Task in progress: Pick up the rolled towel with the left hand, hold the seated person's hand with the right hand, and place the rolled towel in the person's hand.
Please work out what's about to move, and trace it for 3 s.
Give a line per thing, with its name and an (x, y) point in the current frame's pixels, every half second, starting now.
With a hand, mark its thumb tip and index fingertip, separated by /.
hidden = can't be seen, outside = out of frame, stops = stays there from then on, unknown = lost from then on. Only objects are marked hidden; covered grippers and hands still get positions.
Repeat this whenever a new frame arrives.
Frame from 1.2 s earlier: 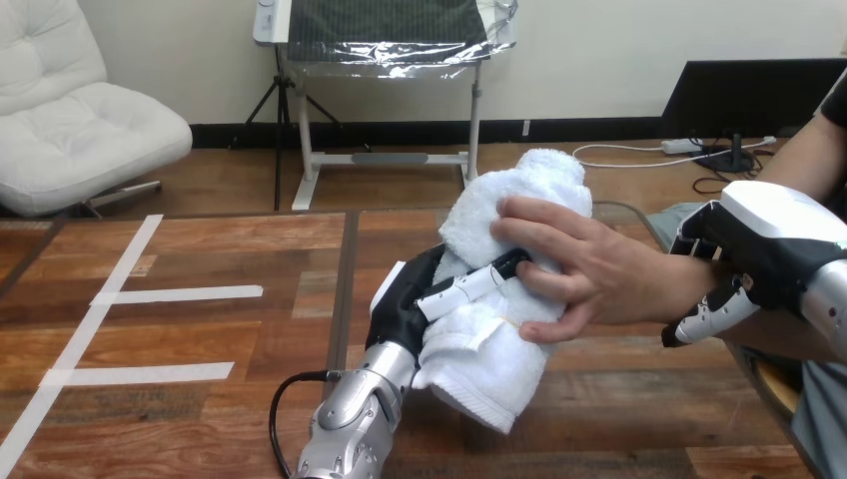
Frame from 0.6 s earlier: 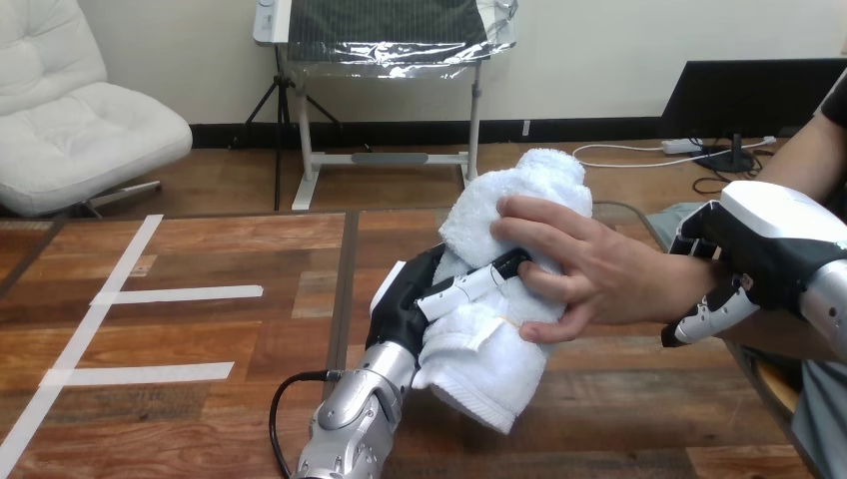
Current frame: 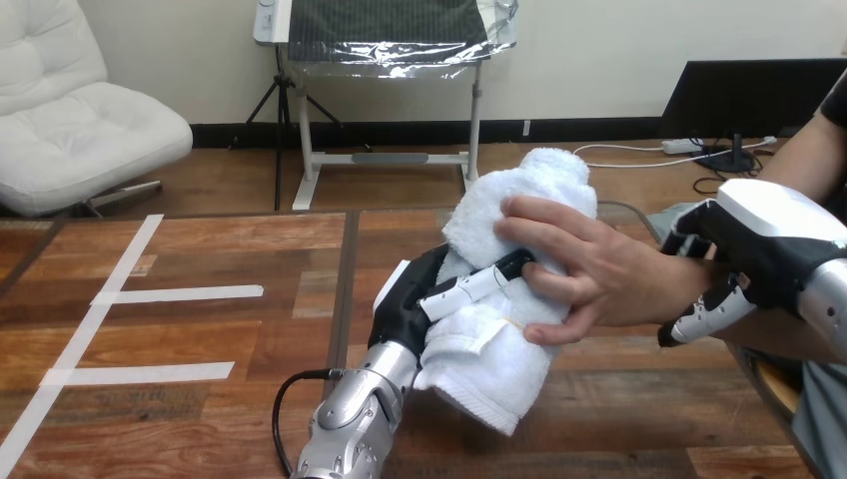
rolled white towel: (504, 283) (519, 268) (522, 263) (517, 278) (511, 299) (510, 261) (520, 197)
left robot hand: (527, 257)/(499, 233) (543, 247)/(511, 215) (539, 251)/(509, 207) (518, 281)/(494, 220) (495, 320)/(476, 241) (454, 320)/(443, 216) (369, 258)/(361, 169)
right robot hand: (662, 337)/(664, 257) (650, 328)/(643, 232) (636, 329)/(629, 221) (619, 343)/(618, 225) (600, 360)/(607, 232) (588, 331)/(618, 193) (590, 274)/(641, 143)
human hand: (560, 228)/(503, 206) (576, 212)/(521, 191) (580, 205)/(523, 184) (574, 216)/(515, 197) (569, 233)/(508, 216) (574, 198)/(516, 175) (582, 148)/(516, 123)

